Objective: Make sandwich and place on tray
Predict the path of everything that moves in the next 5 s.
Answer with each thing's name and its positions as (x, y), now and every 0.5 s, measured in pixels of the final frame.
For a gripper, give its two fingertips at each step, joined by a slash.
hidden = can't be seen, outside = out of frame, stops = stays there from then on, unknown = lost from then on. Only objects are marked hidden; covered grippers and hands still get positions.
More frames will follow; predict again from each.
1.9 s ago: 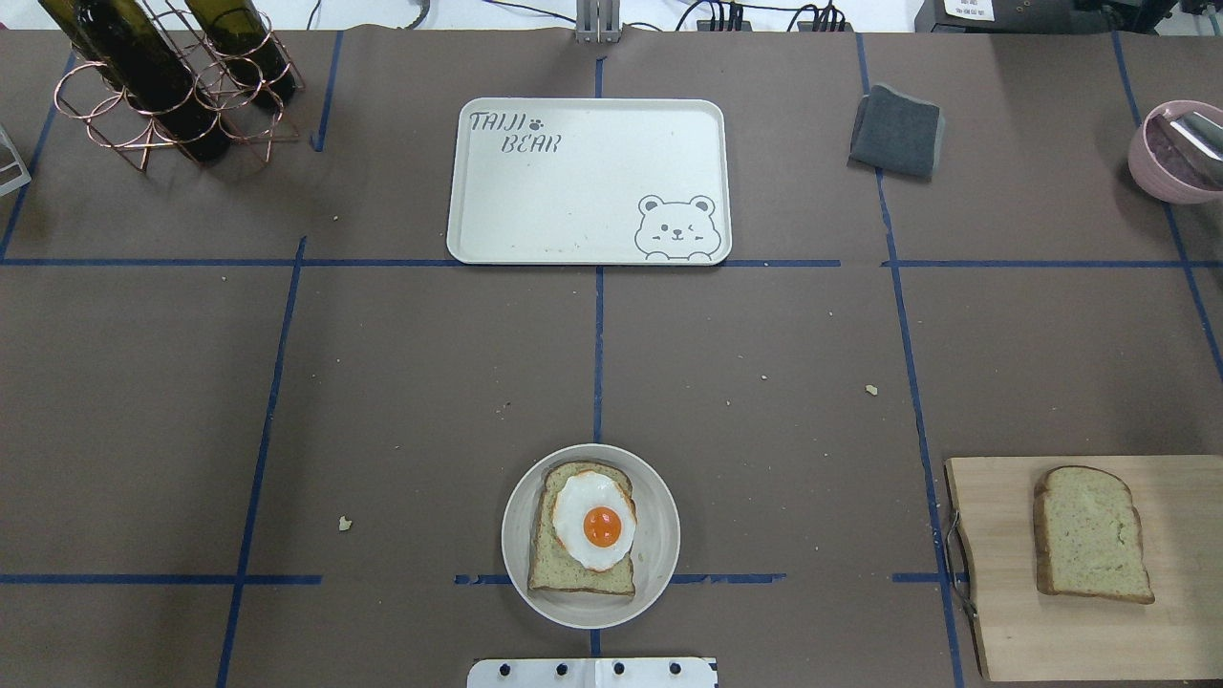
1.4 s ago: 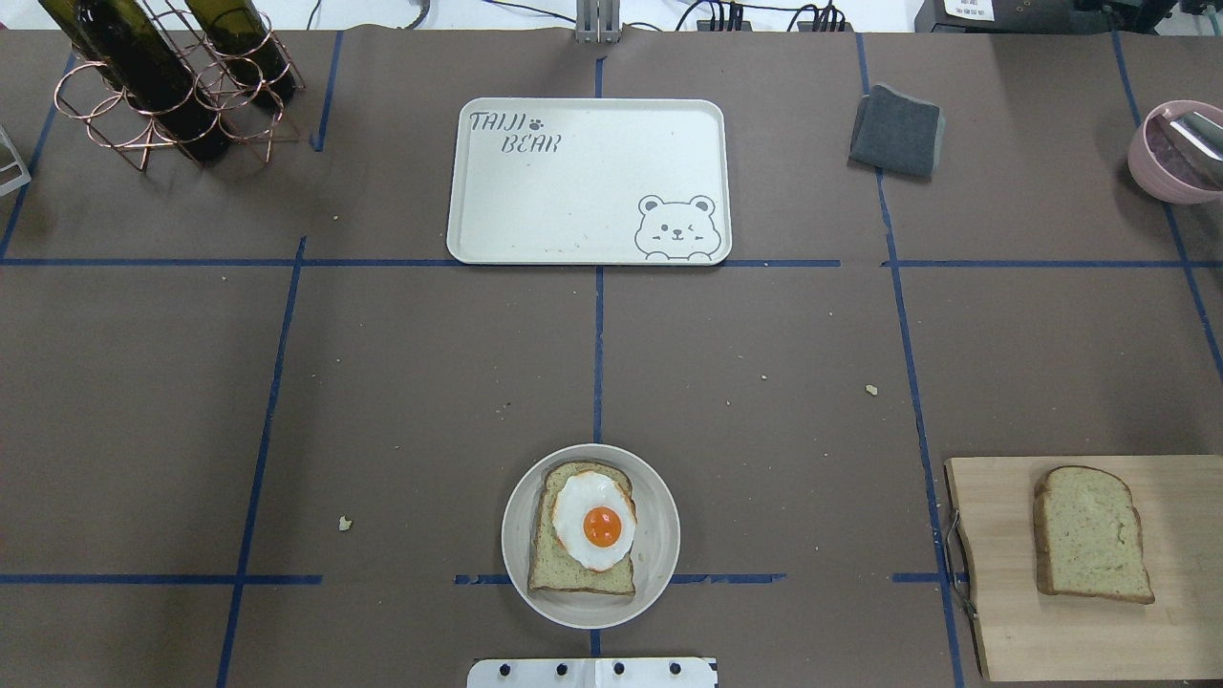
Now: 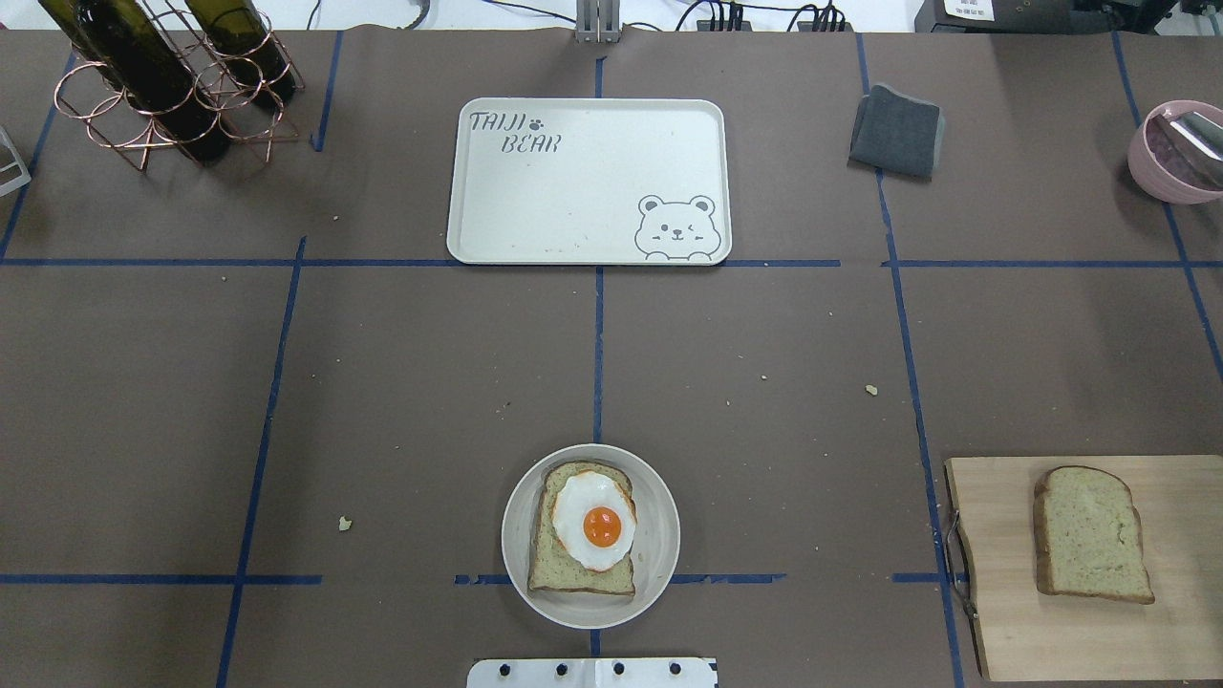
plain bread slice: (1093, 535) (1093, 535) (1093, 535) (1093, 535) (1091, 536) (1087, 543) (1083, 564) (1028, 557) (857, 497) (675, 470) (583, 516)
robot's right gripper: outside (1186, 477)/outside (1133, 509)/(1183, 506) (1115, 530)/(1159, 525) (1110, 536)/(1136, 533) (1117, 539)/(1123, 538) (1124, 555)/(1128, 554) (1073, 545)/(1075, 543) (898, 475)/(900, 474) (713, 453)/(717, 453) (617, 512)/(621, 512)

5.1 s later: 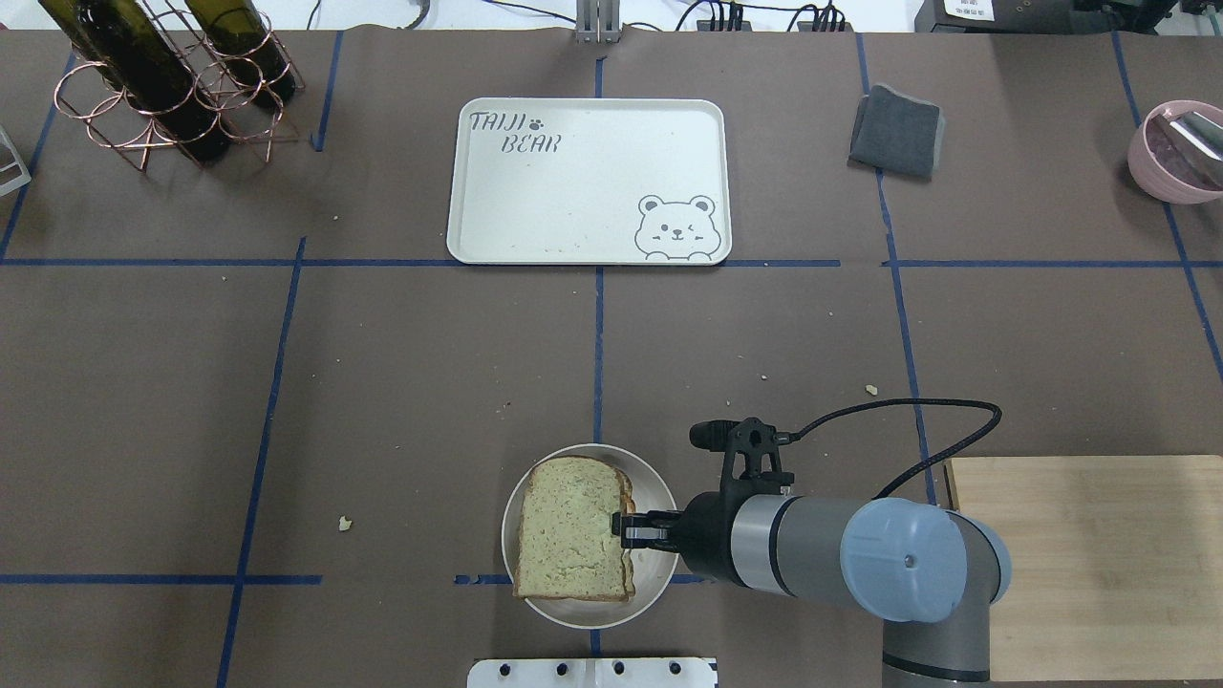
robot's left gripper: outside outside outside outside outside outside (109, 279)/(167, 305) (369, 426)/(421, 419) (475, 473)/(504, 466) (487, 504)/(514, 498) (505, 526)/(527, 522)
robot's right gripper: (615, 521)/(620, 521) (624, 528)/(631, 528) (641, 480)/(691, 484) (746, 362)/(821, 370) (950, 306)/(1024, 295) outside outside outside outside stops

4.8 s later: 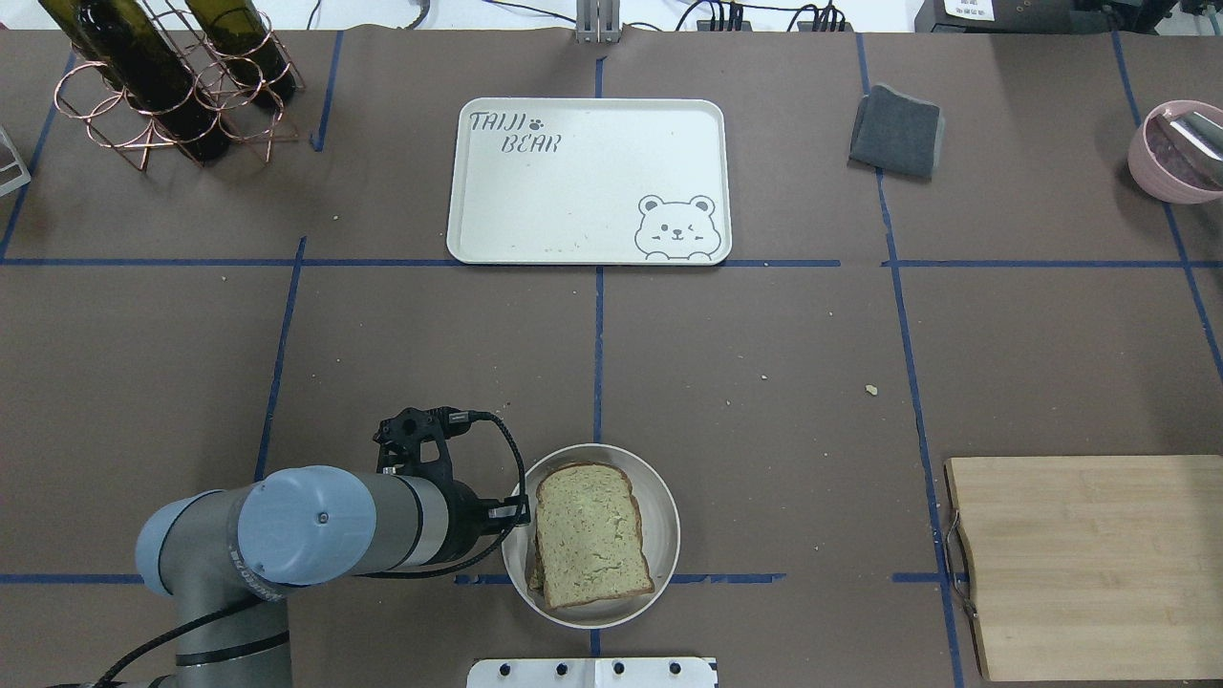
plain bread slice: (590, 537) (592, 537) (598, 532) (593, 446) (588, 286) (597, 173) stops
round white plate: (590, 535) (592, 535) (596, 530) (590, 445) (585, 286) (594, 175) stops
bread slice with egg topping: (583, 529) (584, 529) (589, 524) (584, 440) (579, 284) (588, 175) (594, 178) stops
robot's left gripper: (500, 519)/(526, 515) (511, 536)/(526, 533) (515, 539)/(521, 539) (512, 470)/(515, 470) (504, 282)/(506, 281) (520, 168)/(522, 167) (535, 171)/(538, 170) (496, 173)/(544, 169) (379, 196)/(449, 203) (100, 228)/(179, 256) outside

